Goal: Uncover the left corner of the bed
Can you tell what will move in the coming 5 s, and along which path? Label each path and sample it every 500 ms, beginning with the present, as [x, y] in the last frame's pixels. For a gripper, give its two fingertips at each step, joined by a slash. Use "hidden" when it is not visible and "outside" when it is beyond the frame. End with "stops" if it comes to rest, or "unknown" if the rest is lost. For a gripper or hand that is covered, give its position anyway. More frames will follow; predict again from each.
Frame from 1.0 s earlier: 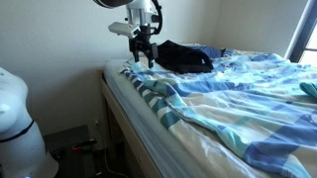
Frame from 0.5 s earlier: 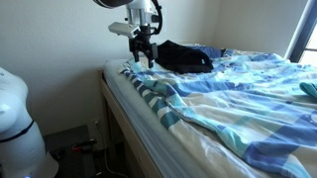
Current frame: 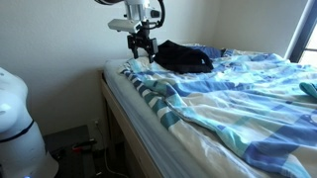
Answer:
black garment: [181, 58] [181, 58] [181, 58] [181, 58] [181, 58] [181, 58] [181, 58] [181, 58] [181, 58] [181, 58] [187, 56]
gripper: [151, 62]/[137, 59] [146, 43]/[130, 44] [140, 43]/[125, 45] [140, 45]/[125, 48] [134, 57]/[120, 58] [135, 63]/[123, 66] [136, 63]/[124, 67] [140, 64]/[129, 68] [136, 67]/[133, 68] [142, 57]/[140, 58] [157, 45]/[154, 46]

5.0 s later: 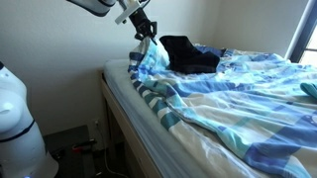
blue and white patterned duvet: [238, 104] [238, 102] [238, 102] [240, 101] [243, 102] [244, 106] [245, 108] stops
black garment: [187, 56] [198, 52] [197, 53] [213, 54] [228, 62] [236, 68] [239, 68] stops
gripper: [157, 45]/[154, 46] [175, 26]/[172, 28] [175, 29]/[172, 31] [203, 18]/[200, 21] [240, 15]/[237, 18] [238, 63]/[235, 64] [219, 89]/[217, 90] [220, 86]/[212, 88] [213, 53]/[196, 61] [187, 35]/[173, 41] [167, 35]/[153, 38]

